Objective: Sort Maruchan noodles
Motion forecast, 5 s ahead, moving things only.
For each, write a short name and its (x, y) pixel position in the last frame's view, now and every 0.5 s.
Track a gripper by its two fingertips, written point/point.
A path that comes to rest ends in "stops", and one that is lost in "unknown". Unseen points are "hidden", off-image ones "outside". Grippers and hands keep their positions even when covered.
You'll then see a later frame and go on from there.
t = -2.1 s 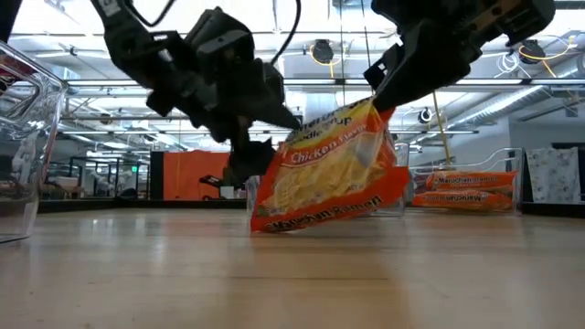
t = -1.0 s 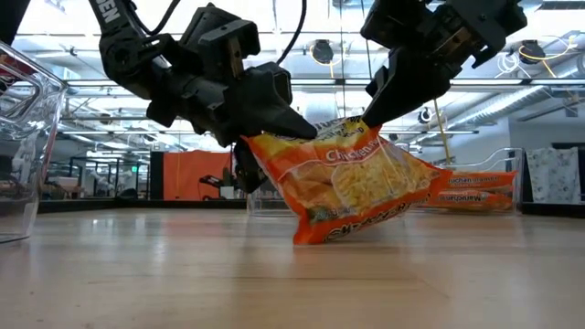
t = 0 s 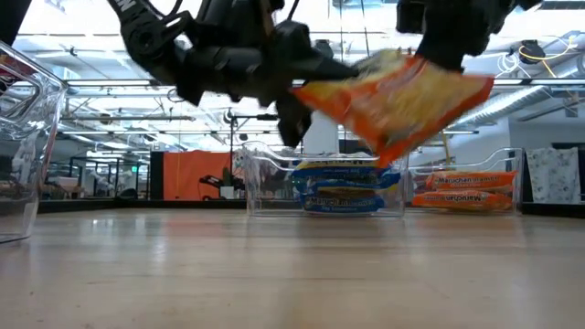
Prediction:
orange chicken ramen packet: (399, 103) (429, 59) (448, 25) (465, 10) (467, 1) (463, 0) (453, 0) (435, 2) (419, 11) (412, 29) (405, 46)
robot's left gripper: (356, 93)/(354, 75) (392, 44)/(391, 26) (411, 12)/outside outside outside outside outside outside outside (308, 15)/outside (305, 14)/outside
robot's right gripper: (406, 83)/(405, 92) outside/(433, 22) outside/(467, 15) outside/(460, 16) outside/(451, 20) outside outside outside/(437, 3) (400, 12)/(405, 32) (382, 42)/(390, 57) (378, 46)/(386, 60)

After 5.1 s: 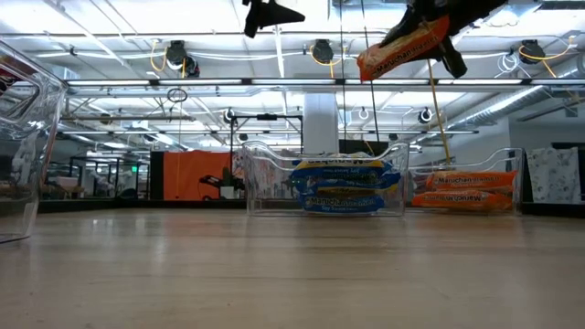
orange chicken ramen packet: (404, 49) (440, 77) (435, 111) (428, 147) (420, 184) stops
clear plastic bin: (325, 182) (325, 182) (325, 182) (318, 181) (311, 181) stops
blue soy sauce ramen packet: (342, 170) (342, 170) (342, 170) (335, 170) (327, 169) stops
blue soy sauce ramen packet: (348, 185) (348, 185) (348, 185) (342, 185) (335, 185) stops
blue soy sauce ramen packet: (342, 203) (342, 203) (342, 203) (335, 203) (329, 204) stops
robot's left gripper: (305, 16)/outside (304, 15)/outside (301, 19)/outside (302, 17)/outside (304, 16)/outside (291, 32)/(308, 9) (291, 31)/(308, 8) (294, 24)/(303, 12) (301, 14)/(301, 13) (262, 38)/(262, 38) (217, 55)/(217, 55)
robot's right gripper: (380, 47)/(388, 60) (418, 76)/(428, 86) (415, 109)/(425, 119) (435, 140)/(447, 148) (434, 131)/(455, 148) (418, 103)/(432, 124) (410, 48)/(408, 62) (418, 33)/(418, 33) (414, 43)/(414, 43) (409, 43)/(409, 43) (409, 59)/(409, 59)

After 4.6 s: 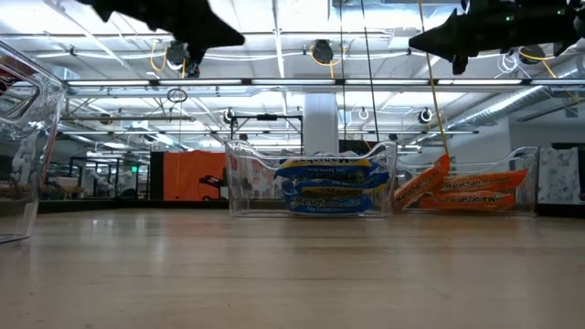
robot's left gripper: (246, 41)/(246, 41) (211, 59)/(211, 59) (199, 80)/(199, 80) (178, 94)/(178, 94) (162, 101)/(162, 101) (153, 114)/(153, 114) (153, 114)/(153, 113) (156, 114)/(156, 114) (156, 115)/(156, 115) (153, 116)/(153, 116) (141, 111)/(141, 111)
robot's right gripper: (408, 41)/(408, 41) (411, 66)/(411, 66) (417, 89)/(417, 89) (421, 90)/(421, 90) (426, 76)/(426, 76) (437, 76)/(437, 76) (443, 74)/(443, 74) (449, 71)/(449, 71) (465, 59)/(465, 59) (466, 70)/(466, 70) (466, 70)/(466, 70)

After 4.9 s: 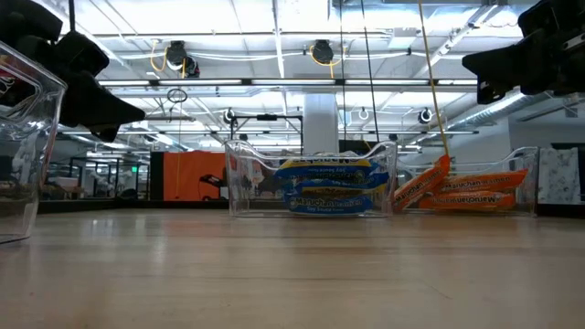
robot's left gripper: (143, 117)/(143, 117) (134, 80)/(134, 80) (128, 71)/(128, 71) (132, 73)/(132, 73) stops

